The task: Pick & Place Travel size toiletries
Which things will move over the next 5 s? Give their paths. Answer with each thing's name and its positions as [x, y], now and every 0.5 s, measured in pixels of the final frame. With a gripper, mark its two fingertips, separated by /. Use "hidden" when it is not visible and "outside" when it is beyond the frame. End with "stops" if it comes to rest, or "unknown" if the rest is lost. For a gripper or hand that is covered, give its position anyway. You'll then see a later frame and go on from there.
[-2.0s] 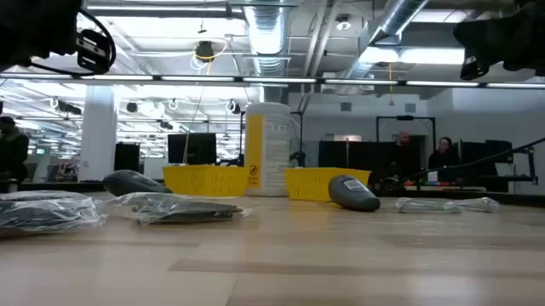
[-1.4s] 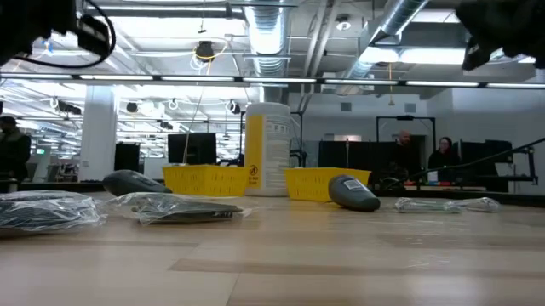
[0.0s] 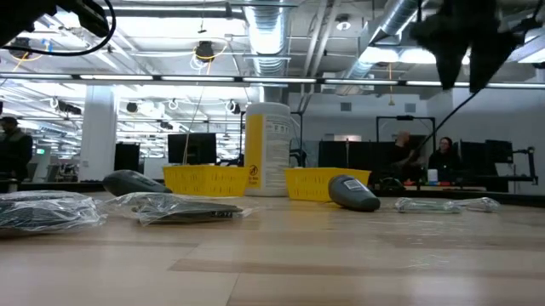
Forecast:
clear packet with white contents: [473, 205] [473, 205] [473, 205] [471, 205] [479, 163] [486, 105] hidden hidden hidden hidden hidden
robot's right gripper: [445, 101]/[471, 104] [458, 186]/[489, 187] [457, 218]/[487, 217] [468, 218]/[473, 217] [454, 173]/[458, 174] outside outside outside outside [477, 105]/[460, 125] [429, 190]/[404, 187]

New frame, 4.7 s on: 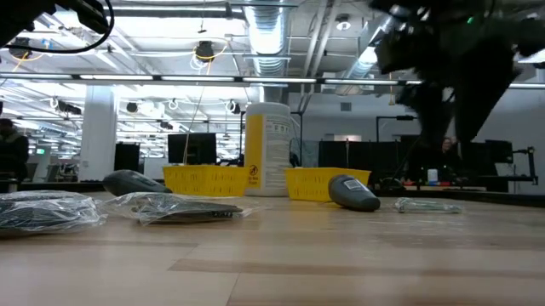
clear packet with greenish contents: [427, 206] [427, 206] [427, 207] [432, 117] [436, 46] hidden hidden hidden hidden hidden hidden
robot's right gripper: [456, 151]/[429, 156] [428, 209]/[404, 204] [415, 214]/[409, 213] [410, 181]/[407, 181] outside outside outside outside outside outside outside/[537, 70]

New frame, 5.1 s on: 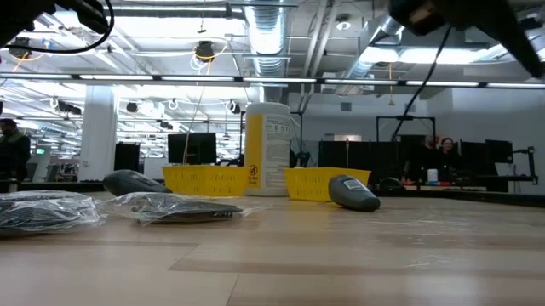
robot's right gripper: outside outside outside outside outside outside outside outside outside outside [509, 140]/[507, 141]

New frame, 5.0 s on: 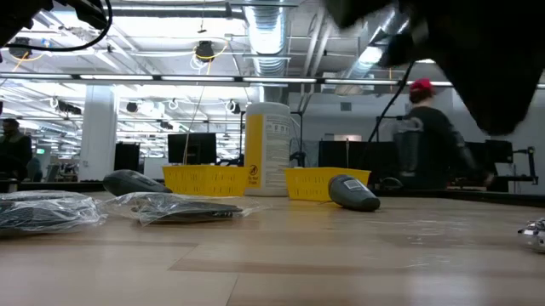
shiny wrapped toiletry packet: [537, 235] [537, 235] [537, 235] [530, 234] [527, 207] [527, 110] hidden hidden hidden hidden hidden
robot's right gripper: [509, 140]/[507, 141] outside/[494, 123] outside/[538, 215] outside/[534, 256] outside [527, 72]/[515, 79] outside outside outside [446, 62]/[457, 76] [369, 145]/[389, 150]

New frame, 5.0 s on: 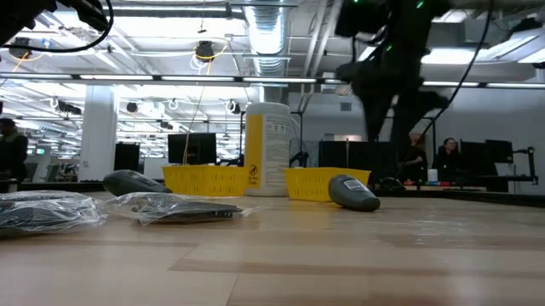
small flat packet: hidden hidden hidden hidden [377, 199] [408, 162] [457, 105] hidden hidden hidden hidden
dark gray bottle: [353, 193] [344, 193] [340, 193] [340, 193] [337, 193] [332, 192] stops
robot's right gripper: [369, 145]/[389, 150] [355, 184]/[374, 187] [349, 179]/[370, 183] [358, 206]/[376, 207] [365, 207]/[368, 207] [381, 165]/[384, 166] [487, 102]/[489, 104] outside outside outside outside

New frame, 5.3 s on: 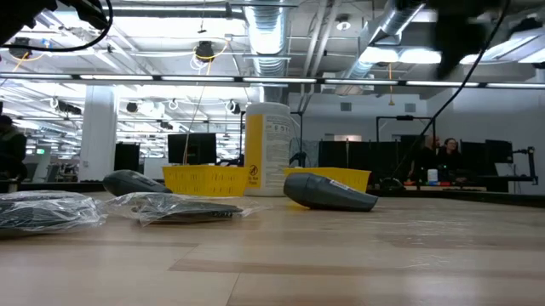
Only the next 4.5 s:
dark gray bottle: [329, 192] [329, 192] [329, 192] [327, 174] [325, 155] [305, 100] [325, 145] [330, 157] [332, 160] [333, 163]
robot's right gripper: [436, 57]/[436, 83] [339, 137]/[343, 151] [312, 198]/[320, 198] [311, 206]/[317, 205] [306, 171]/[311, 175] [280, 87]/[292, 97] [309, 150]/[323, 152] [311, 156]/[319, 153] [324, 161]/[322, 155] [324, 171]/[318, 164]

